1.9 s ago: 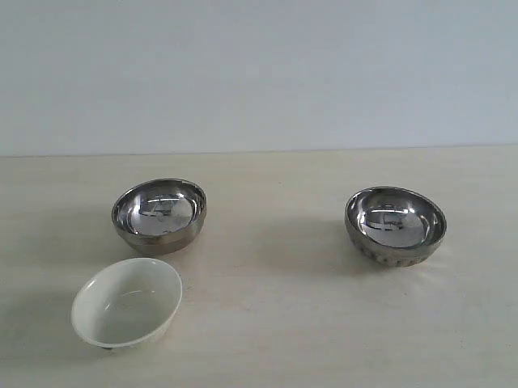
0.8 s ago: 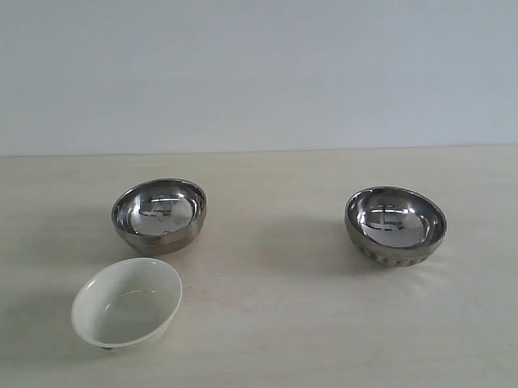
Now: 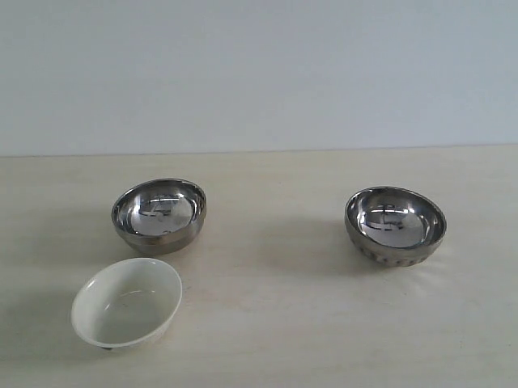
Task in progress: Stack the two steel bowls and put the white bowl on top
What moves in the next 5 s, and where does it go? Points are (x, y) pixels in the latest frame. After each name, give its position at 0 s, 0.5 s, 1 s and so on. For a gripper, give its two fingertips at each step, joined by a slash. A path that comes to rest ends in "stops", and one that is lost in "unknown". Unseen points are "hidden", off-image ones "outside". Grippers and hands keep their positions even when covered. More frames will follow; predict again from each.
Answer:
smooth steel bowl: (159, 217) (159, 217) (159, 217) (159, 217) (159, 217) (154, 207) (146, 191) (138, 175) (201, 177) (253, 240) (268, 288)
white bowl: (127, 304) (127, 304) (127, 304) (127, 304) (127, 304) (126, 307) (124, 312) (123, 317) stops
robot's right gripper: outside outside (289, 55)/(351, 74) (182, 154)/(238, 158) (165, 214)/(217, 216) (165, 220)/(216, 225) (190, 227)/(197, 228) (186, 192)/(186, 192) (254, 140)/(255, 140) (307, 232)/(308, 232) (312, 273)/(313, 273)

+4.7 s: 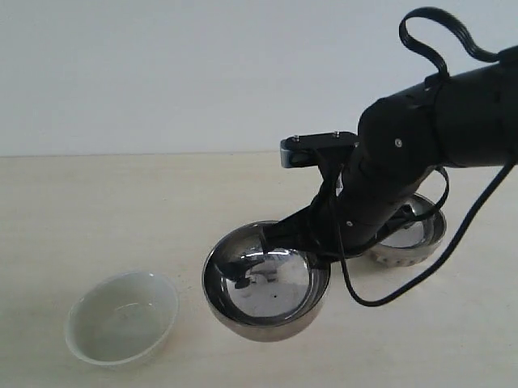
smooth steel bowl: (266, 280) (269, 293) (271, 306) (265, 307) (264, 314) stops
robot's right gripper: (311, 258)/(312, 258) (311, 273)/(312, 272) (314, 281)/(315, 280) (306, 284)/(307, 284) (305, 292)/(305, 292) (305, 294)/(305, 294) (283, 291)/(323, 281) (281, 194)/(327, 189) (293, 176)/(340, 172) (349, 164)/(399, 156) (396, 147)/(443, 144)

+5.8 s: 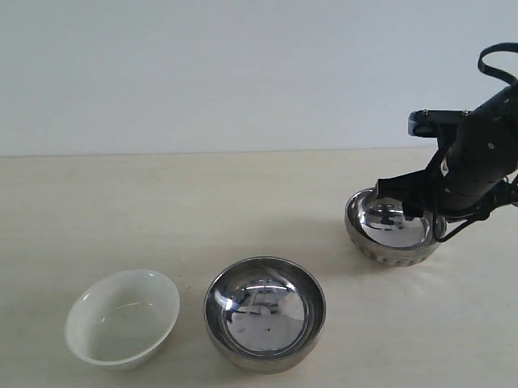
steel bowl with dimpled base: (395, 226) (393, 226) (393, 226) (385, 226) (378, 193) (348, 208) (305, 245) (268, 278) (267, 287) (265, 293) (266, 292)
robot's right gripper: (406, 215)/(445, 217) (407, 219)/(445, 219) (411, 223)/(449, 222) (399, 236)/(435, 236) (418, 202)/(419, 202) (384, 200)/(385, 200) (318, 233)/(319, 233) (300, 257)/(301, 257) (295, 268)/(296, 268) (295, 270)/(296, 269) (289, 273)/(299, 269)

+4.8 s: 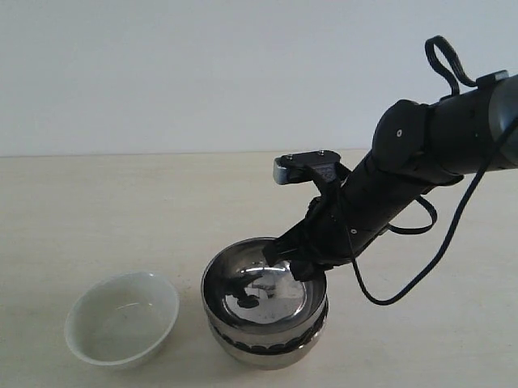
smooth steel bowl: (267, 312) (273, 302) (270, 304) (270, 304) (269, 305) (268, 305) (264, 310) (259, 315) stops
steel bowl with dimpled base: (264, 295) (270, 288) (270, 289) (270, 295) (269, 296) (268, 297) (264, 301) (258, 305) stops
robot's right gripper: (294, 272)/(295, 272) (279, 276)/(307, 266) (281, 233)/(300, 227) (304, 245)/(304, 245) (304, 255)/(304, 255) (240, 289)/(240, 289) (238, 333)/(238, 333) (224, 311)/(224, 311) (121, 316)/(166, 268) outside/(94, 333) outside/(109, 333)

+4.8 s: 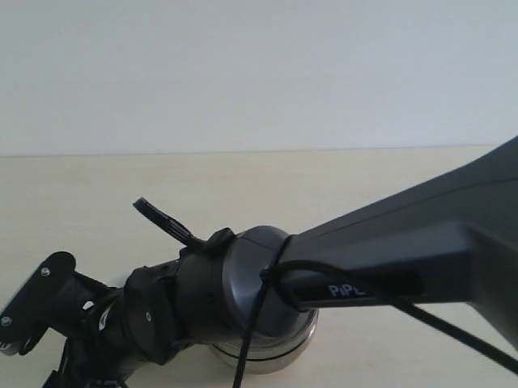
smooth steel bowl: (258, 315) (258, 315) (258, 315) (258, 315) (258, 315) (257, 317) (253, 321) (248, 330) stops
steel bowl with dimpled base: (257, 306) (257, 306) (257, 306) (257, 306) (257, 306) (256, 307) (253, 310) (247, 321) stops
white bowl: (122, 318) (122, 318) (94, 319) (87, 286) (164, 239) (256, 258) (253, 303) (246, 314) stops
robot's right gripper: outside/(90, 336) (84, 375)/(102, 348) (70, 351)/(71, 350) (49, 352)/(49, 351) (143, 239)/(143, 239) (226, 315)/(227, 314) (215, 338)/(215, 338) (204, 355)/(227, 314) (203, 300)/(224, 275) (204, 347)/(204, 347) (202, 367)/(202, 367)

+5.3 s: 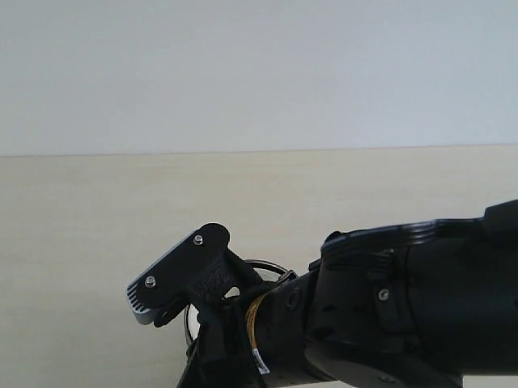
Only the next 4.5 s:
robot's right gripper: (194, 363)/(194, 363) (195, 366)/(195, 366) (188, 362)/(188, 362) (211, 337)/(212, 337) (216, 355)/(216, 355) (200, 323)/(200, 322) (265, 341)/(265, 341) (268, 315)/(268, 315) (274, 356)/(274, 356) (267, 361)/(267, 361)

